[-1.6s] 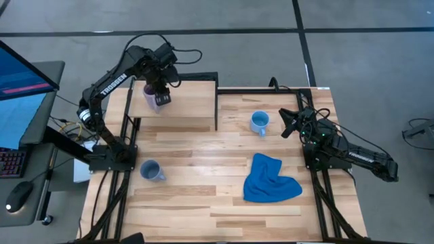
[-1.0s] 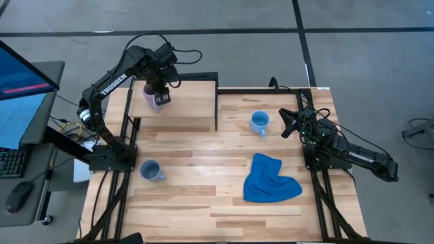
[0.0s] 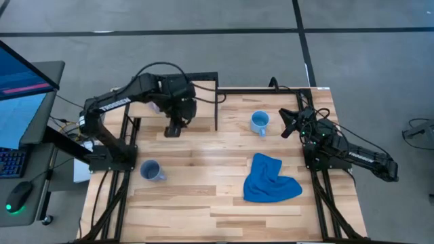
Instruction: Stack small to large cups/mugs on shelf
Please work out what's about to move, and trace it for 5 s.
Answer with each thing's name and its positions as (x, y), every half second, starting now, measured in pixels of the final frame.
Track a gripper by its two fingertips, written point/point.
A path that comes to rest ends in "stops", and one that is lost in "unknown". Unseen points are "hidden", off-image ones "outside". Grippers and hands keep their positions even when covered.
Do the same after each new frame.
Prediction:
robot's left gripper: (189, 119)/(187, 126) (182, 117)/(181, 126) (168, 125)/(168, 133) (163, 139)/(162, 146) (148, 146)/(151, 151) (141, 150)/(146, 154) (141, 157)/(145, 163) (143, 157)/(147, 163) (143, 164)/(147, 169) stops

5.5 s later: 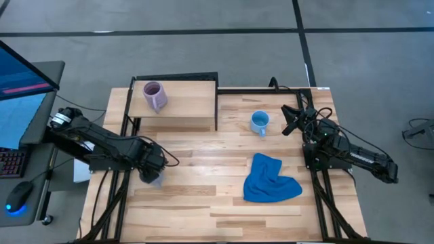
gray-blue mug: (152, 175) (151, 175) (151, 175) (151, 175) (151, 175) (151, 175) (151, 175) (151, 175) (155, 173) (170, 168) (189, 157)
robot's left gripper: (144, 167)/(145, 168) (143, 166)/(144, 168) (144, 167)/(145, 168) (144, 166)/(145, 168) (144, 166)/(145, 167) (145, 166)/(145, 167) (145, 165)/(145, 166) (145, 165)/(146, 165) (150, 163)/(150, 163) (172, 157)/(172, 157) (185, 149)/(185, 149)

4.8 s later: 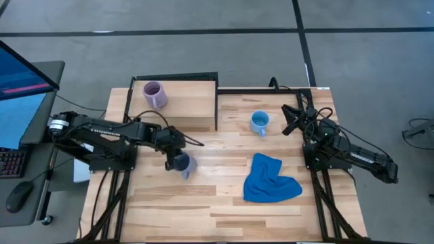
gray-blue mug: (184, 164) (196, 147) (186, 113) (181, 99) (180, 96) (180, 93) (177, 95) stops
robot's left gripper: (183, 153)/(183, 153) (192, 135)/(192, 135) (181, 98)/(181, 98) (174, 87)/(174, 87) (182, 87)/(182, 87) (175, 80)/(175, 80) (176, 85)/(176, 85) (171, 87)/(171, 87) (171, 87)/(171, 88) (174, 85)/(174, 86) (174, 86)/(174, 87)

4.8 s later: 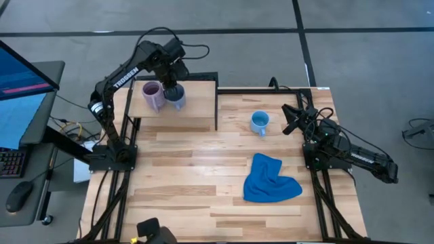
robot's left gripper: (174, 86)/(174, 87) (174, 86)/(174, 87) (174, 84)/(175, 88) (179, 83)/(179, 87) (182, 85)/(183, 89) (182, 85)/(183, 89) (183, 85)/(183, 88) (183, 83)/(183, 87) (182, 83)/(183, 87) (182, 81)/(182, 89) (179, 70)/(180, 78)

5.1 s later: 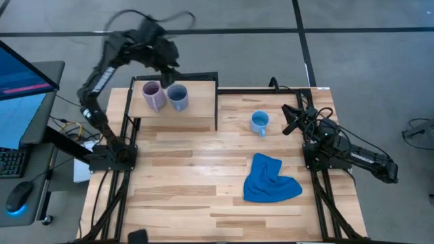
robot's left gripper: (180, 67)/(181, 75) (155, 72)/(158, 81) (142, 94)/(146, 102) (145, 104)/(149, 111) (151, 110)/(154, 117) (156, 114)/(158, 121) (164, 122)/(165, 129) (168, 125)/(169, 133) stops
robot's right gripper: (282, 106)/(284, 105) (282, 107)/(284, 105) (282, 107)/(284, 105) (281, 109)/(283, 107) (280, 110)/(282, 108) (280, 110)/(282, 108) (280, 110)/(282, 108) (280, 109)/(282, 108) (279, 111)/(281, 109) (271, 111)/(273, 108) (260, 115)/(261, 111)

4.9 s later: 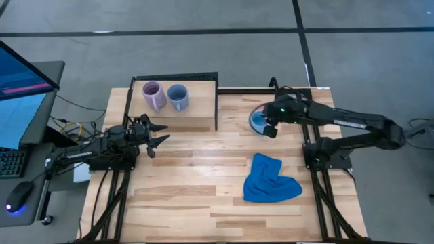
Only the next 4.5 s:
small light blue mug: (260, 123) (260, 123) (260, 123) (260, 123) (260, 123) (259, 123) (259, 124) (257, 122) (254, 119) (251, 117)
robot's right gripper: (261, 115)/(262, 112) (261, 112)/(262, 109) (261, 114)/(263, 111) (260, 113)/(261, 110) (258, 111)/(259, 108) (261, 114)/(262, 111) (261, 115)/(262, 112) (257, 113)/(258, 109) (255, 118)/(255, 115) (251, 108)/(251, 108)

